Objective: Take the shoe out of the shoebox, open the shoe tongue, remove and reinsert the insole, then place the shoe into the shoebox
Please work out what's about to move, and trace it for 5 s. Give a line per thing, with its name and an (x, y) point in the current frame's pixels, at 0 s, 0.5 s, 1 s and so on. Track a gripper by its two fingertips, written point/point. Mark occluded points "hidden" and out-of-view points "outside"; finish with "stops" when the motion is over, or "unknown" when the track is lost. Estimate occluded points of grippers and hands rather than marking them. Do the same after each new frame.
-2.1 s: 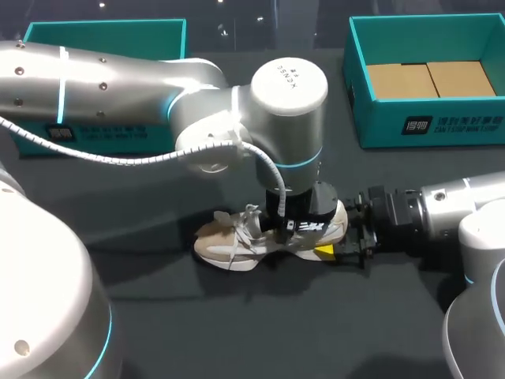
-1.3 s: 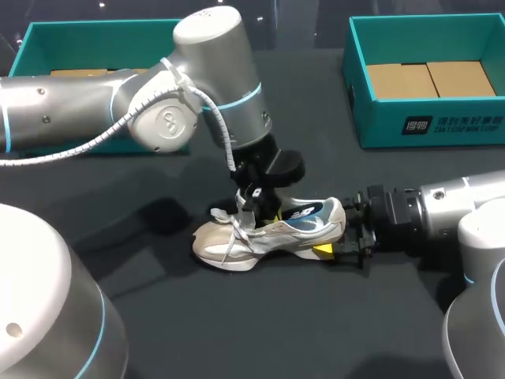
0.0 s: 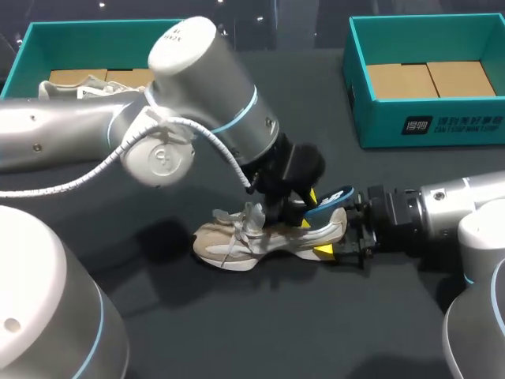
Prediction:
blue and black insole: (286, 219) (286, 219) (286, 219) (286, 214) (287, 209) (290, 205) (292, 201) (299, 192) (299, 181) (294, 145) (282, 135)
robot's left gripper: (311, 207)/(306, 227) (308, 210)/(308, 235) (310, 208)/(313, 227) (318, 206)/(319, 208) (314, 197)/(315, 202) (313, 198)/(317, 207) (322, 201)/(323, 203) (328, 179)/(328, 180) (323, 171)/(323, 173) (325, 128)/(326, 130) (294, 127)/(295, 128)

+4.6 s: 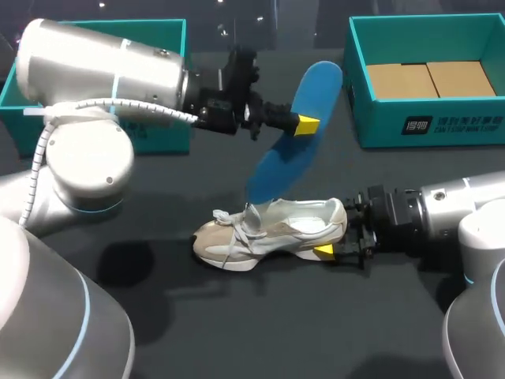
blue and black insole: (293, 137) (279, 135) (262, 135) (245, 147) (231, 158) (226, 163) stops
robot's left gripper: (317, 126)/(318, 127) (294, 124)/(295, 125) (284, 120)/(285, 121) (267, 129)/(267, 130) (249, 141)/(249, 142) (244, 146)/(244, 147) stops
robot's right gripper: (315, 251)/(313, 219) (315, 251)/(313, 219) (315, 251)/(313, 219) (315, 251)/(313, 219) (315, 251)/(313, 219) (316, 253)/(314, 218) (328, 252)/(327, 217) (332, 248)/(333, 214) (327, 241)/(331, 207) (330, 233)/(332, 199) (319, 226)/(321, 190)

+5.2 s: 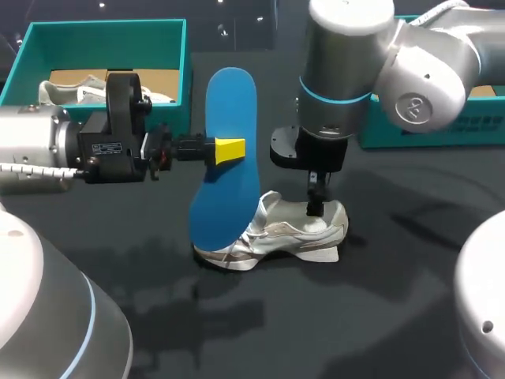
beige and white sneaker: (270, 235) (270, 235) (270, 235) (270, 235) (270, 233) (274, 219) (276, 214) (271, 207) (270, 210) (268, 216) (269, 220)
robot's right gripper: (313, 220)/(314, 184) (301, 222)/(302, 187) (299, 225)/(300, 197) (299, 219)/(299, 214) (300, 218)/(300, 217) (303, 213)/(304, 211) (307, 215)/(308, 213) (299, 217)/(301, 216) (292, 226)/(295, 226) (290, 232)/(293, 231) (292, 235)/(295, 235)

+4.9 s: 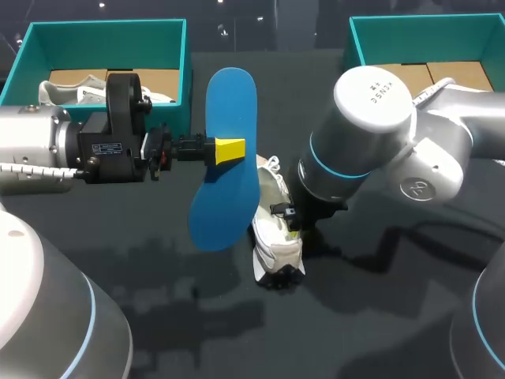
blue and black insole: (226, 163) (226, 163) (226, 163) (225, 154) (221, 115) (232, 109) (245, 107) (254, 122) (265, 125) (275, 121) (284, 117)
robot's left gripper: (244, 146)/(244, 148) (244, 146)/(244, 148) (244, 146)/(244, 148) (243, 143)/(243, 144) (235, 102)/(235, 104) (248, 111)/(248, 114) (258, 112)/(258, 115) (272, 132)/(272, 134) (279, 135)/(279, 137) (291, 136)/(291, 138) (304, 131)/(303, 132)
robot's right gripper: (292, 234)/(294, 234) (280, 229)/(307, 230) (296, 212)/(335, 214) (299, 182)/(335, 190) (317, 171)/(347, 186) (322, 146)/(349, 164) (331, 134)/(354, 156) (333, 99)/(349, 128) (328, 93)/(341, 123) (308, 90)/(316, 121) (293, 97)/(299, 124)

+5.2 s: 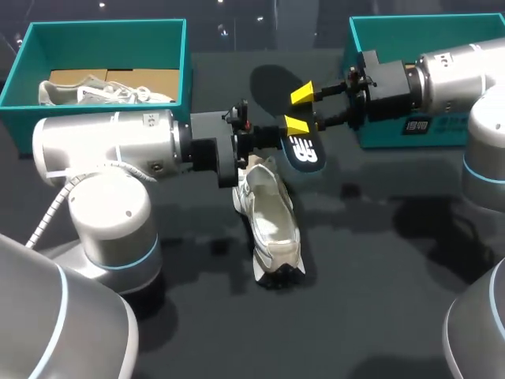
blue and black insole: (288, 117) (290, 120) (290, 120) (283, 127) (277, 135) (272, 140) stops
robot's left gripper: (307, 131)/(307, 133) (308, 134)/(308, 136) (308, 136)/(308, 138) (290, 122)/(285, 148) (241, 93)/(227, 136) (229, 89)/(215, 132) (231, 49)/(205, 93) (245, 34)/(206, 72) (284, 32)/(237, 61) (295, 45)/(242, 56) (311, 53)/(259, 55)
robot's right gripper: (291, 102)/(294, 121) (287, 108)/(289, 120) (289, 114)/(289, 116) (293, 117)/(293, 119) (286, 130)/(286, 132) (271, 134)/(271, 135) stops

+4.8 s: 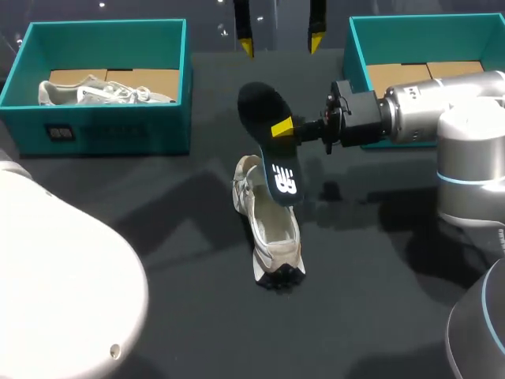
robot's left gripper: (306, 52)/(254, 56) (315, 54)/(262, 54) (315, 49)/(263, 51) (292, 54)/(238, 65) (257, 67)/(208, 87) (248, 72)/(206, 102) (228, 88)/(196, 121) (224, 94)/(205, 131) (230, 104)/(220, 141) (242, 109)/(237, 142) (251, 116)/(247, 137)
robot's right gripper: (271, 134)/(271, 135) (271, 134)/(271, 135) (271, 134)/(271, 135) (271, 134)/(271, 135) (271, 134)/(271, 135) (271, 134)/(271, 135) (271, 134)/(271, 135) (271, 134)/(271, 135) (271, 133)/(271, 135) (267, 138)/(267, 140) (262, 140)/(262, 142)

